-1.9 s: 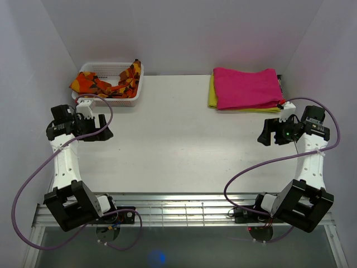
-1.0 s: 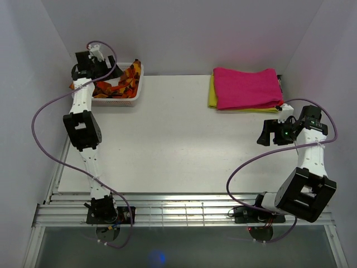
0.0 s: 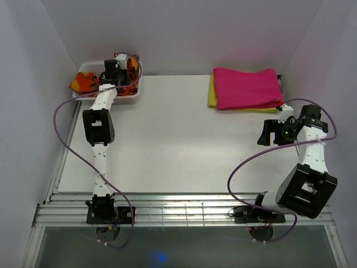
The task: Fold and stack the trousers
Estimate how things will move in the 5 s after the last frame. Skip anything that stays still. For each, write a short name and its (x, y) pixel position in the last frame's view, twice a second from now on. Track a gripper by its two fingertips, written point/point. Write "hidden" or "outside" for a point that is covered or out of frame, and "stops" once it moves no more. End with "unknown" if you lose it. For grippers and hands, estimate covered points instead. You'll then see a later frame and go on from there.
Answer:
orange camouflage trousers: (109, 82) (110, 47) (109, 49) (136, 117) (159, 154) (165, 157) (165, 157) (167, 157) (167, 152) (179, 148) (190, 145)
robot's left gripper: (126, 79)/(127, 79) (98, 14)/(101, 14) (87, 0)/(91, 2) (147, 110)/(149, 112) (167, 113)/(176, 124) (143, 128)/(152, 140) (111, 145)/(121, 152) (115, 163)/(122, 171) (117, 135)/(117, 135) (120, 110)/(125, 112) (138, 157)/(141, 170)
robot's right gripper: (258, 142)/(273, 142) (258, 139)/(273, 138) (255, 139)/(270, 137) (254, 144)/(269, 141) (247, 141)/(259, 139) (210, 144)/(219, 135) (195, 160)/(198, 143) (205, 152)/(205, 151) (217, 142)/(217, 141) (244, 122)/(244, 122) (252, 125)/(253, 124)

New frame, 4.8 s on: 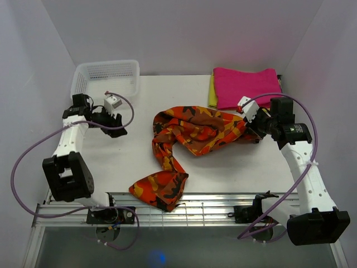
orange camouflage trousers: (189, 146) (191, 143) (194, 140) (196, 137) (198, 131) (198, 121) (194, 122) (187, 125) (184, 126) stops
robot's left gripper: (120, 125)/(128, 133) (145, 163)/(147, 175) (156, 169)/(156, 169) (95, 118)/(95, 118) (80, 145)/(80, 145) (67, 105)/(67, 105) (79, 99)/(79, 99) (79, 123)/(92, 128) (99, 150)/(111, 154) (105, 154)/(117, 157) (99, 151)/(113, 152)
robot's right gripper: (250, 125)/(251, 125) (257, 119)/(258, 119) (264, 113)/(265, 112) (278, 106)/(279, 105) (291, 110)/(291, 109) (282, 98)/(283, 98) (269, 94)/(269, 94) (263, 93)/(266, 92) (275, 106)/(293, 102) (273, 144)/(288, 141) (268, 147)/(281, 142)

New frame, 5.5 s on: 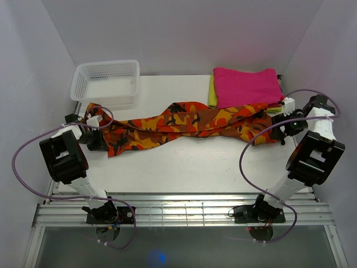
orange camouflage trousers: (184, 126) (183, 126) (179, 130) (176, 140) (174, 150) (174, 155) (175, 156) (175, 156) (175, 156) (177, 154) (182, 143)
robot's left gripper: (109, 149)/(109, 149) (108, 148)/(108, 148) (98, 147)/(98, 147) (65, 142)/(65, 142) (59, 150)/(59, 150) (59, 161)/(69, 166) (61, 128)/(73, 134) (90, 113)/(95, 126) (106, 116)/(107, 126) (104, 128)/(104, 128) (73, 113)/(73, 113)
robot's right gripper: (271, 138)/(284, 133) (276, 137)/(289, 132) (273, 139)/(273, 139) (293, 141)/(293, 141) (294, 155)/(294, 155) (293, 165)/(306, 156) (251, 143)/(254, 125) (243, 143)/(240, 125) (242, 146)/(239, 133) (245, 133)/(245, 132) (254, 131)/(254, 130)

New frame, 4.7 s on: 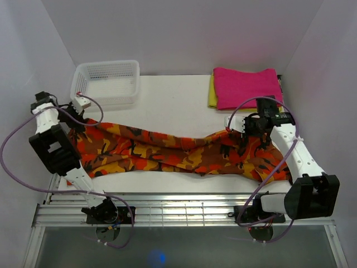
orange camouflage trousers: (178, 152) (184, 139) (186, 137) (186, 137) (186, 137) (186, 137) (188, 143) (186, 155) (186, 156) stops
robot's left gripper: (86, 122)/(86, 122) (73, 109)/(73, 109) (96, 97)/(100, 99) (76, 111)/(89, 119) (88, 156)/(99, 163) (92, 165)/(93, 166) (84, 157)/(84, 157) (82, 182)/(82, 182) (70, 129)/(80, 141) (85, 130)/(97, 132) (89, 130)/(89, 130)
robot's right gripper: (249, 131)/(249, 130) (261, 125)/(261, 125) (256, 114)/(262, 108) (284, 118)/(300, 107) (282, 164)/(295, 162) (284, 161)/(284, 161) (294, 154)/(294, 154) (290, 189)/(290, 189) (303, 142)/(314, 137) (266, 145)/(275, 142) (267, 146)/(277, 144)

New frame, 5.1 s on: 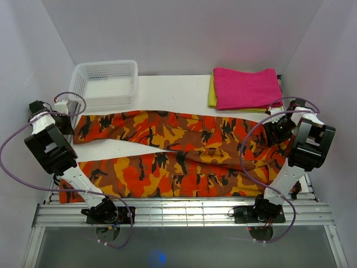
orange camouflage trousers: (184, 158) (183, 160) (183, 160) (183, 160) (183, 160) (185, 160) (185, 160) (185, 160) (185, 159) (187, 150) (189, 141)
robot's left gripper: (74, 132)/(74, 132) (72, 128)/(72, 128) (76, 119)/(83, 124) (84, 111)/(91, 117) (91, 123)/(95, 125) (98, 143)/(98, 143) (82, 114)/(85, 120) (93, 127)/(95, 135) (93, 135)/(93, 135) (87, 112)/(87, 112) (80, 86)/(80, 86)
robot's right gripper: (269, 146)/(279, 143) (270, 149)/(280, 143) (277, 121)/(287, 112) (271, 132)/(278, 123) (275, 135)/(275, 135) (278, 129)/(278, 129) (277, 125)/(277, 125) (277, 125)/(277, 125) (277, 124)/(277, 124) (280, 106)/(280, 106) (284, 100)/(284, 100)

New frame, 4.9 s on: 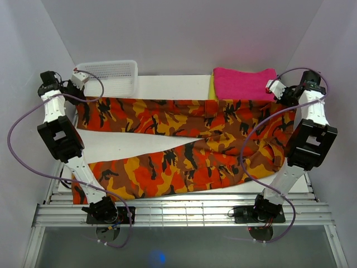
orange camouflage trousers: (189, 144) (190, 131) (187, 135) (185, 142) (184, 145) (182, 148) (181, 160) (184, 158) (181, 147) (182, 148) (184, 149)
robot's left gripper: (84, 98)/(84, 98) (70, 65)/(70, 65) (62, 67)/(62, 67) (61, 98)/(61, 98) (61, 101)/(61, 101) (57, 127)/(57, 127) (80, 180)/(80, 180) (83, 172)/(83, 172) (76, 137)/(76, 137) (68, 135)/(68, 135) (80, 168)/(81, 169)
robot's right gripper: (284, 104)/(284, 104) (284, 96)/(284, 96) (287, 97)/(287, 97) (286, 113)/(286, 113) (292, 111)/(292, 111) (293, 131)/(293, 131) (294, 159)/(294, 159) (289, 164)/(289, 164) (286, 158)/(286, 158) (287, 151)/(287, 151) (290, 157)/(290, 157)

